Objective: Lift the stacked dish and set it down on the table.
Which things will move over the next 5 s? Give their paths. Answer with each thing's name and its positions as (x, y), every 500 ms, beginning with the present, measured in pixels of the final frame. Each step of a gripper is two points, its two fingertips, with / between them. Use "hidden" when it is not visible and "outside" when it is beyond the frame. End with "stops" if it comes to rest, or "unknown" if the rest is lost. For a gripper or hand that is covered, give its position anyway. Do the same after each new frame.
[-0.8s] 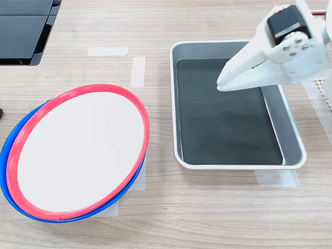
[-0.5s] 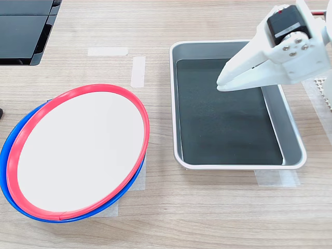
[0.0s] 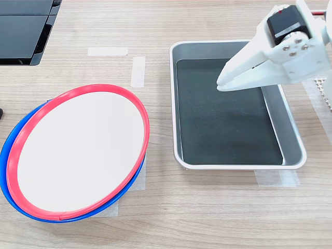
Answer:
red-rimmed white bowl: (78, 152) (78, 152) (78, 152) (78, 152) (78, 152) (78, 152) (66, 140) (43, 87) (85, 29) (104, 47) (102, 50)
white robot gripper: (217, 84)/(218, 89) (217, 84)/(218, 89) (194, 87)/(203, 92) (166, 92)/(185, 95) (140, 104)/(166, 105) (129, 117)/(153, 115) (128, 107)/(147, 105) (115, 62)/(135, 65) (139, 11)/(150, 19) (146, 28)/(158, 33) (146, 36)/(157, 42)

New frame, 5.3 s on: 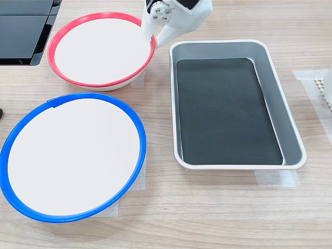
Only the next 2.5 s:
white robot gripper: (145, 42)/(157, 47) (147, 46)/(159, 50) (175, 49)/(181, 54) (204, 52)/(204, 60) (211, 66)/(211, 72) (217, 76)/(217, 82)

